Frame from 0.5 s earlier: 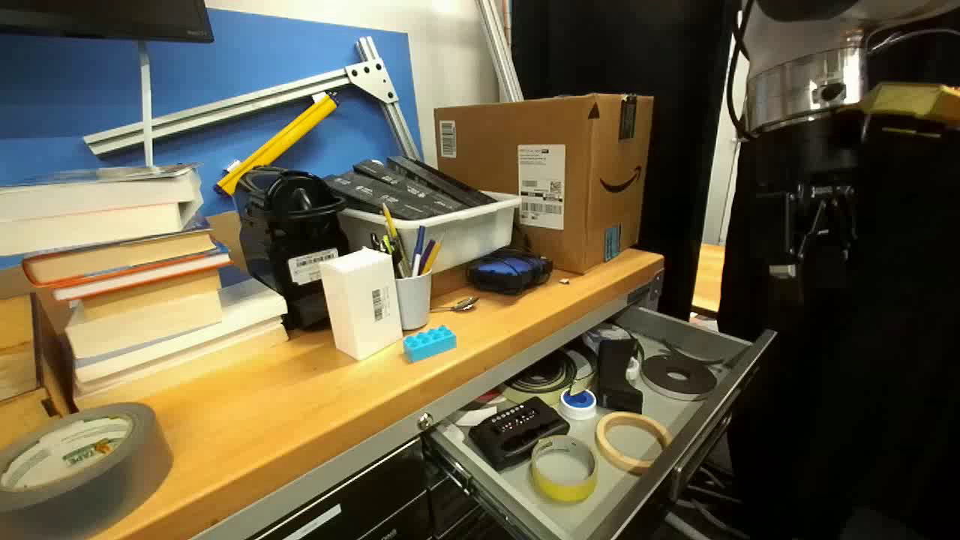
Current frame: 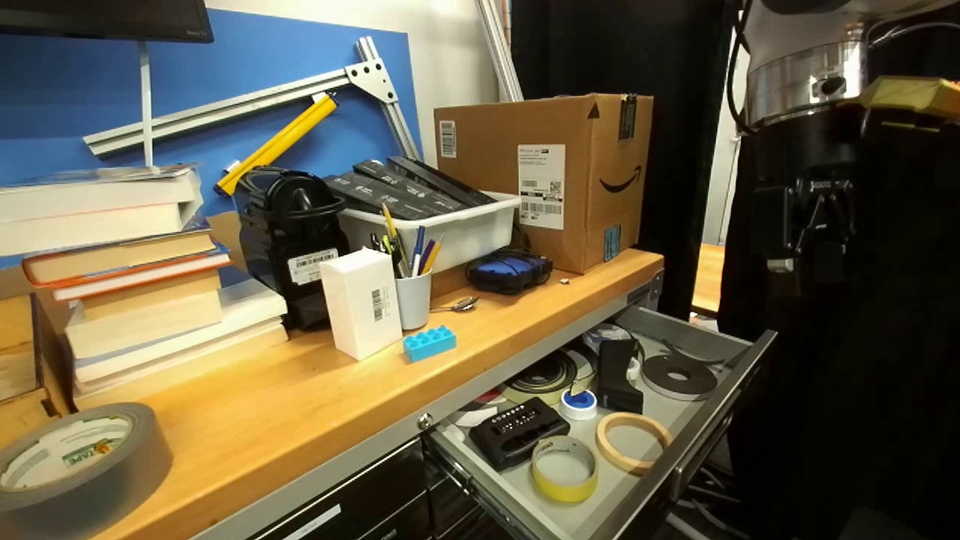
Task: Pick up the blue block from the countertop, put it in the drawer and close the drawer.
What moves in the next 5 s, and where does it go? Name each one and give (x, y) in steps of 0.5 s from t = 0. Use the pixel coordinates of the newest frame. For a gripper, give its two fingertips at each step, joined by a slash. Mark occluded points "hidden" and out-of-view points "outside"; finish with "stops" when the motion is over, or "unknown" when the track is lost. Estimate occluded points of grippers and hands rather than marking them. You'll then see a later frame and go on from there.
blue toy block: (429, 343) (429, 343) (429, 343) (429, 343) (429, 343) (471, 339) (513, 335) (576, 352) (594, 396) (590, 415) (590, 415)
gripper: (831, 281)/(792, 296) (707, 300)/(675, 316) (558, 319)/(518, 341) (496, 329)/(452, 352) (465, 335)/(419, 361) (451, 336)/(412, 358) (498, 333)/(462, 354) (602, 347)/(563, 362) (632, 387)/(581, 396) (689, 396)/(637, 403) (803, 435)/(746, 443)

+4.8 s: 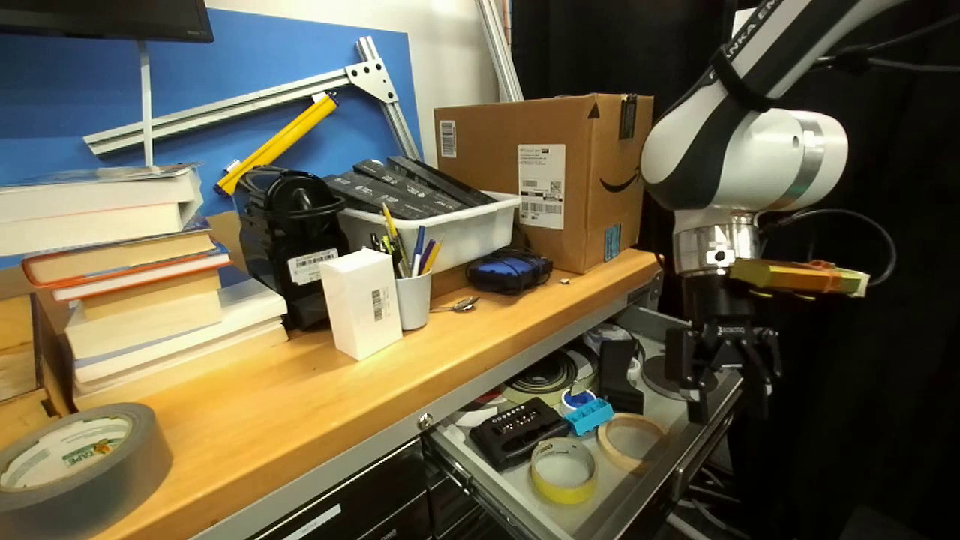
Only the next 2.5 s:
grey metal drawer with black front: (603, 423) (567, 413) (531, 403) (497, 392) (483, 383) (471, 375)
gripper: (757, 417)/(702, 425) (823, 462)/(762, 468) (743, 450)/(683, 449) (638, 403)/(584, 401) (595, 378)/(543, 377) (583, 365)/(529, 366)

